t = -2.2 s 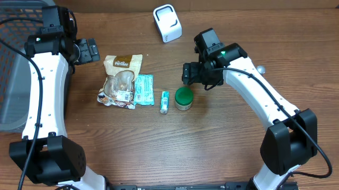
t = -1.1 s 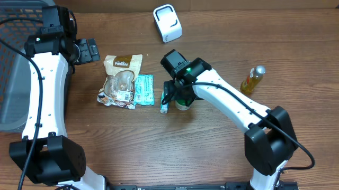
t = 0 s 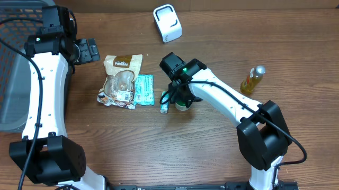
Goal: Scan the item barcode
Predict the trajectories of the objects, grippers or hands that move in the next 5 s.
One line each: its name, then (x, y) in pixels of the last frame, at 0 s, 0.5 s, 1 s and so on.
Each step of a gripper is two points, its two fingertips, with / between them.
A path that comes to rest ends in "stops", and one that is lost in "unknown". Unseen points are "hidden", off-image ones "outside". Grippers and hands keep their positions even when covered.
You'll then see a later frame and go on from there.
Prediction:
white jar with green lid: (183, 99) (190, 97) (194, 96) (194, 96) (194, 96) (192, 96) (192, 96) (193, 97) (190, 100) stops
robot's right gripper: (177, 99)/(193, 97) (186, 95)/(203, 95) (183, 92)/(208, 93) (182, 92)/(207, 93) (181, 94)/(205, 95) (184, 97)/(202, 97) (183, 93)/(207, 94) (187, 94)/(202, 95) (181, 97)/(199, 99) (178, 95)/(202, 98) (176, 93)/(200, 95)

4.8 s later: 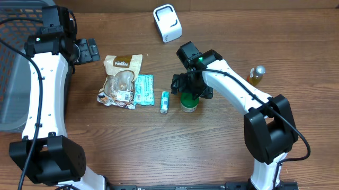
white jar with green lid: (189, 101) (189, 101) (189, 101) (189, 101) (189, 101) (189, 101) (189, 101) (192, 100) (196, 98) stops
robot's right gripper: (176, 93)/(200, 96) (176, 92)/(200, 95) (176, 94)/(200, 95) (176, 97)/(200, 97) (178, 103)/(202, 102) (179, 104)/(202, 103) (181, 104)/(201, 103) (183, 102)/(200, 103) (188, 99)/(207, 100) stops

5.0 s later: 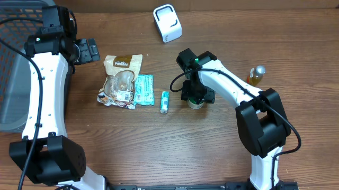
white jar with green lid: (196, 98) (193, 97) (193, 97) (193, 97) (193, 97) (193, 97) (193, 97) (194, 98) (194, 98) (197, 100) (191, 105)
robot's right gripper: (189, 100)/(207, 102) (185, 98)/(202, 103) (185, 97)/(205, 101) (185, 97)/(205, 100) (185, 97)/(205, 100) (185, 97)/(204, 100) (186, 100)/(204, 102) (186, 99)/(204, 101) (188, 99)/(203, 101) (190, 99)/(204, 104) (182, 105)/(196, 113)

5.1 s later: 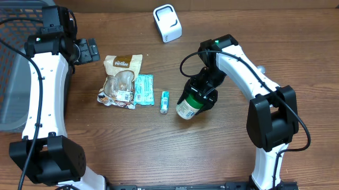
white jar with green lid: (190, 106) (187, 107) (186, 108) (185, 108) (184, 107) (184, 107) (189, 94) (194, 81) (198, 69) hidden (173, 7)
robot's right gripper: (181, 105)/(195, 113) (179, 105)/(193, 114) (178, 107)/(191, 116) (176, 106)/(190, 116) (176, 105)/(189, 116) (176, 105)/(189, 116) (175, 104)/(188, 115) (188, 86)/(202, 90) (191, 64)/(205, 64) (180, 23)/(196, 23) (169, 10)/(183, 10)

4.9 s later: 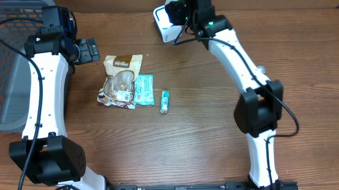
white jar with green lid: (173, 7) (170, 7) (168, 6) (168, 7) (172, 10) (198, 54) (211, 81) (215, 86) stops
robot's right gripper: (170, 9)/(184, 9) (164, 9)/(177, 8) (162, 3)/(175, 3) (162, 8)/(174, 9) (164, 12)/(177, 13) (193, 57)/(208, 60) (204, 83)/(218, 84) (208, 88)/(223, 89) (207, 89)/(225, 90) (207, 89)/(229, 89) (206, 81)/(229, 81)

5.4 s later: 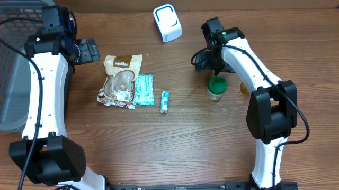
white jar with green lid: (216, 88) (216, 88) (216, 88) (216, 88) (216, 88) (218, 89) (232, 90) stops
robot's right gripper: (202, 68)/(226, 69) (184, 63)/(206, 67) (166, 73)/(188, 74) (179, 82)/(186, 82) (192, 84)/(198, 83) (204, 85)/(210, 85) (218, 84)/(224, 84) (207, 75)/(215, 76) (185, 73)/(209, 77) (176, 77)/(201, 80) (164, 85)/(187, 85)

